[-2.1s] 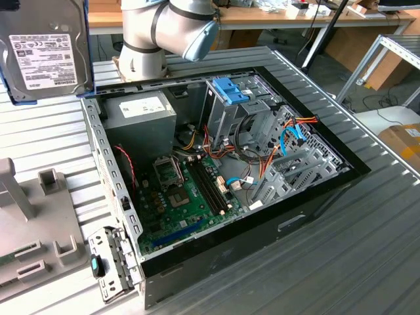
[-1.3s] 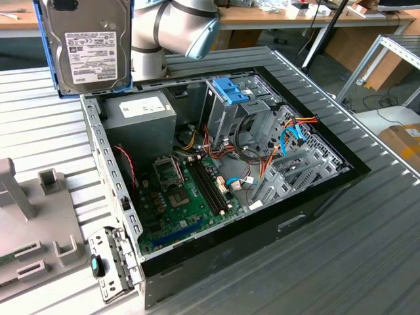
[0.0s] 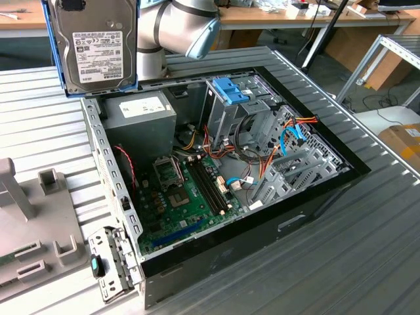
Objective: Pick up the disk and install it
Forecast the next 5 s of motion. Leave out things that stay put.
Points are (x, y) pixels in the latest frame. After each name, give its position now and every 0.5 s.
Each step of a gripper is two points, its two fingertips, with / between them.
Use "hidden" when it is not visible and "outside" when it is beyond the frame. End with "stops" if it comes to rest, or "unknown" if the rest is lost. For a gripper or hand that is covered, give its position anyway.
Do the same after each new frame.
hard disk in blue caddy: (95, 41) (96, 40) (104, 39) (118, 39) (134, 38) (151, 38) (169, 39) (186, 39) (202, 41) (208, 46) (215, 50)
gripper: (69, 0)/(74, 11) (67, 0)/(73, 11) outside/(85, 11) outside/(106, 10) outside/(127, 9) outside/(141, 9) outside/(168, 8) outside/(185, 9) (190, 5)/(199, 15) (198, 11)/(207, 21) (204, 16)/(213, 26)

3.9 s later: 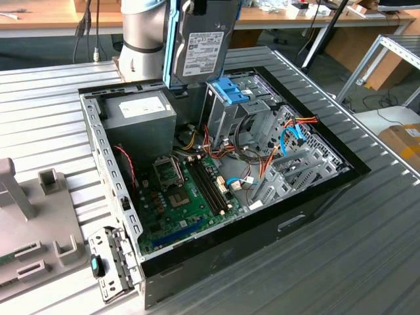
hard disk in blue caddy: (200, 40) (207, 45) (214, 49) (220, 54) (229, 63) (238, 72) (246, 81) (256, 91) (263, 97) (273, 96) (285, 94)
gripper: (188, 4)/(197, 14) (197, 10)/(206, 20) (203, 15)/(213, 25) (208, 19)/(218, 29) (215, 25)/(226, 36) (225, 33)/(236, 44) (234, 41)/(246, 53) (248, 55)/(261, 68) (255, 60)/(269, 74) (264, 59)/(277, 73) (280, 57)/(294, 70)

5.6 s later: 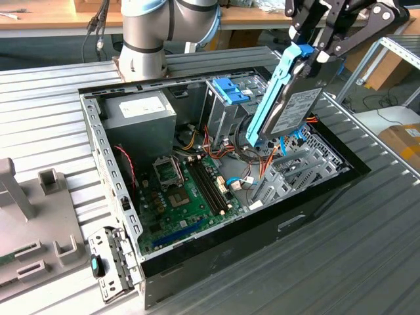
hard disk in blue caddy: (295, 98) (300, 102) (306, 105) (313, 106) (320, 107) (324, 110) (325, 114) (326, 119) (326, 123) (325, 126) (323, 128)
gripper: (294, 61)/(308, 74) (296, 63)/(310, 76) (306, 71)/(321, 85) (316, 72)/(330, 85) (324, 72)/(339, 84) (327, 80)/(341, 93) (328, 84)/(343, 97) (330, 88)/(344, 100) (333, 91)/(347, 104) (332, 94)/(346, 106) (329, 96)/(343, 109)

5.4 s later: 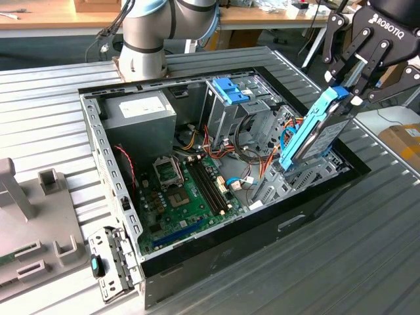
hard disk in blue caddy: (322, 130) (321, 130) (320, 130) (318, 130) (317, 131) (316, 131) (315, 133) (313, 136) (311, 139) (309, 143) (307, 145)
gripper: (327, 98)/(341, 111) (325, 98)/(339, 110) (324, 99)/(337, 111) (322, 99)/(335, 112) (321, 100)/(333, 112) (320, 101)/(332, 113) (319, 102)/(332, 114) (317, 105)/(329, 117) (315, 109)/(327, 121) (312, 113)/(324, 125) (310, 116)/(322, 128)

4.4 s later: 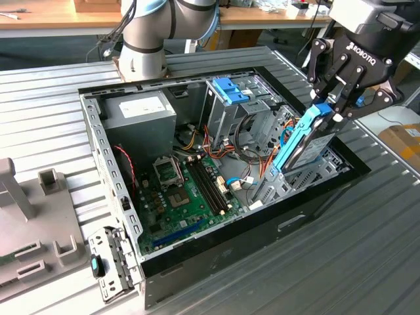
hard disk in blue caddy: (309, 142) (308, 144) (305, 150) (301, 155) (299, 161) (297, 164) (295, 167) (293, 169) (289, 175) (284, 182) (284, 182)
gripper: (312, 113)/(324, 125) (311, 115)/(322, 127) (307, 122)/(318, 134) (303, 130)/(313, 141) (299, 135)/(310, 147) (296, 142)/(305, 153) (293, 146)/(303, 157) (292, 150)/(302, 161) stops

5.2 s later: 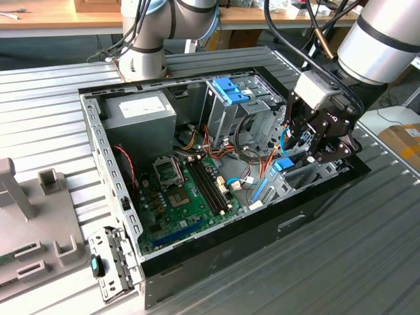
gripper: (291, 149)/(303, 164) (291, 149)/(303, 163) (293, 145)/(306, 160) (299, 142)/(312, 157) (300, 142)/(313, 157) (301, 142)/(313, 157) (302, 141)/(315, 156) (306, 138)/(319, 152) (308, 138)/(322, 151) stops

